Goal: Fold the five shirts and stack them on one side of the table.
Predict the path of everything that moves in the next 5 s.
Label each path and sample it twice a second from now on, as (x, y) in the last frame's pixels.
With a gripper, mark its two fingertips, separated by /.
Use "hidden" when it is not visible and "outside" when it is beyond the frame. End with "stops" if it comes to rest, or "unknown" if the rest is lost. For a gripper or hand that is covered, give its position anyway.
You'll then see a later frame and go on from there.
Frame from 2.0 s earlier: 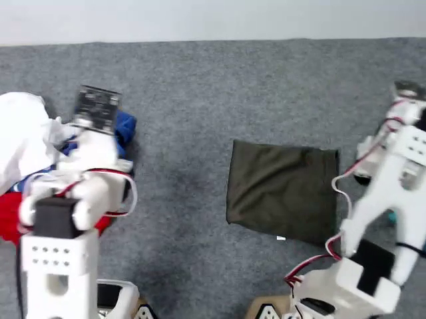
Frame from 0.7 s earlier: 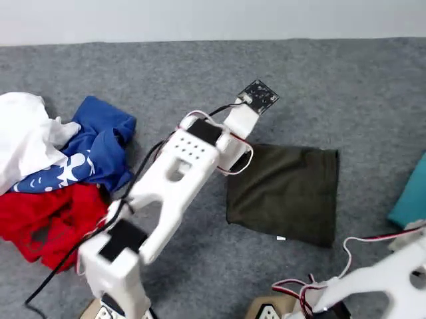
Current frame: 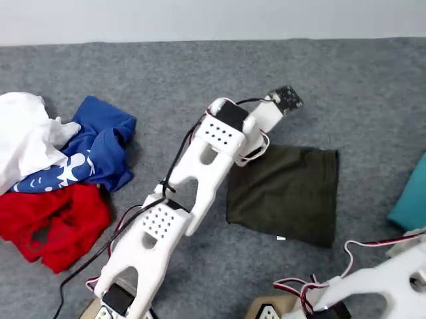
left gripper: (250, 163)/(236, 149) (242, 166)/(231, 155) (237, 165)/(227, 156) (245, 157)/(235, 147) (250, 142)/(240, 132) (252, 127)/(242, 118) (205, 111)/(195, 104) (114, 130)/(103, 127) (106, 143)/(95, 141) (98, 156)/(87, 155) (95, 162)/(84, 161)
right gripper: (404, 259)/(409, 267) (404, 259)/(409, 267) (404, 259)/(409, 267) (404, 259)/(409, 267) (399, 255)/(404, 264) (389, 249)/(396, 258) (355, 237)/(368, 246) (317, 212)/(338, 217) (322, 216)/(339, 220) (326, 220)/(339, 223) (328, 212)/(342, 215)

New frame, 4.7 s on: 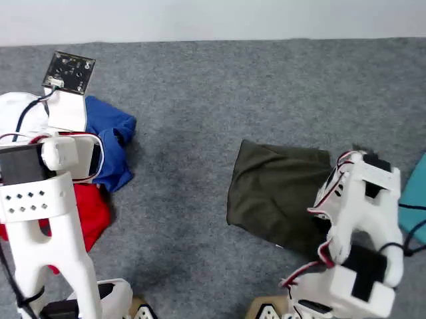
folded dark olive shirt: (283, 195) (283, 195) (283, 195) (282, 194) (279, 189) (276, 184) (279, 185) stops
left gripper: (95, 161)/(83, 160) (95, 163)/(84, 161) (96, 164)/(85, 163) (97, 166)/(85, 165) (97, 170)/(86, 169) (97, 174)/(86, 172) stops
right gripper: (328, 222)/(339, 225) (329, 205)/(343, 209) (331, 188)/(347, 192) (327, 172)/(343, 176) (315, 156)/(327, 159) (304, 141)/(312, 142) (317, 147)/(325, 148) (326, 154)/(337, 156) (313, 155)/(328, 158) (323, 184)/(336, 188) (320, 184)/(333, 187)

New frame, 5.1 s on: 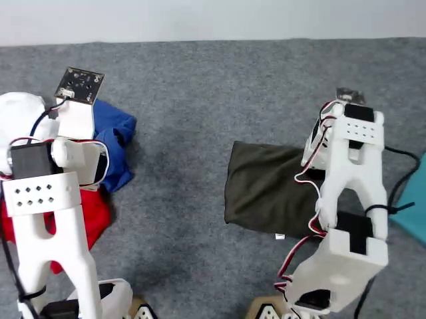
left gripper: (97, 175)/(87, 173) (97, 175)/(87, 173) (97, 175)/(87, 173) (97, 175)/(87, 173) (97, 175)/(87, 173) (98, 176)/(87, 174) (99, 179)/(89, 177) (98, 179)/(87, 177) (97, 188)/(86, 186) (98, 195)/(87, 193) (100, 197)/(89, 195)
right gripper: (319, 183)/(333, 186) (321, 200)/(334, 202) (322, 216)/(334, 218) (327, 219)/(339, 222) (328, 200)/(340, 201) (325, 199)/(337, 201) (316, 194)/(328, 196) (314, 193)/(326, 195) (313, 194)/(326, 196) (312, 193)/(326, 195) (311, 190)/(326, 192)

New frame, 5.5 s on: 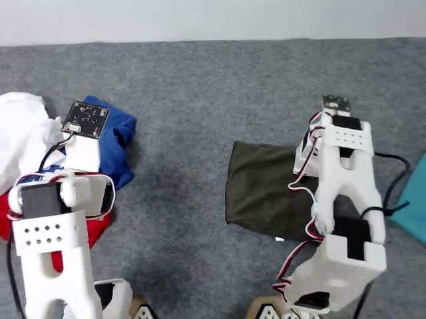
folded dark olive shirt: (282, 190) (280, 189) (278, 188) (278, 188) (278, 181) (280, 159) (273, 145) (270, 138) stops
right gripper: (309, 187)/(326, 189) (303, 189)/(323, 190) (298, 191)/(319, 191) (297, 191)/(318, 192) (308, 181)/(318, 181) (307, 153)/(313, 150) (296, 133)/(301, 128) (291, 122)/(301, 118) (290, 114)/(309, 114) (295, 118)/(316, 126) (294, 135)/(315, 144)

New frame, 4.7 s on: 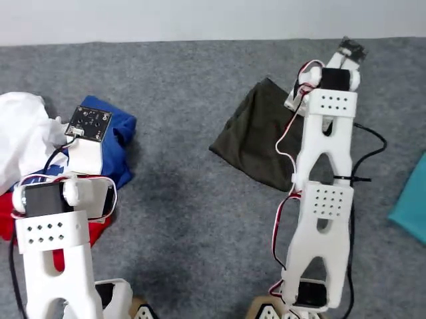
folded dark olive shirt: (270, 138) (270, 138) (268, 136) (267, 133) (276, 133) (303, 136) (335, 146) (374, 167) (408, 183) (423, 194) (424, 201)
left gripper: (102, 205)/(92, 203) (102, 205)/(92, 203) (114, 205)/(104, 202) stops
right gripper: (297, 124)/(317, 133) (292, 142)/(313, 152) (286, 145)/(303, 152) (288, 142)/(298, 146) (300, 140)/(307, 143) (328, 139)/(335, 142) (364, 144)/(370, 147) (406, 160)/(412, 165) outside outside outside

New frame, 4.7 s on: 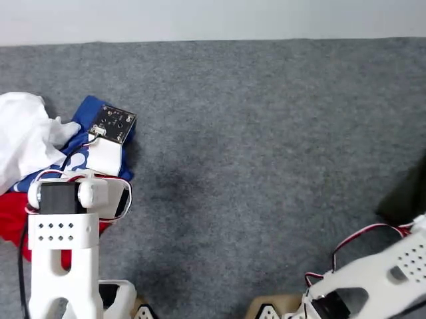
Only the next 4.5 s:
folded dark olive shirt: (424, 198) (424, 203) (425, 208) stops
left gripper: (114, 205)/(104, 201) (114, 205)/(104, 201) (114, 205)/(104, 201) (116, 207)/(106, 204) (116, 207)/(106, 204) (116, 207)/(106, 204) (116, 207)/(106, 204) (115, 206)/(105, 203) (114, 202)/(104, 198) (112, 196)/(102, 193)
right gripper: outside outside outside outside outside (417, 169)/(425, 178) outside outside (418, 164)/(424, 173) (410, 157)/(420, 167)

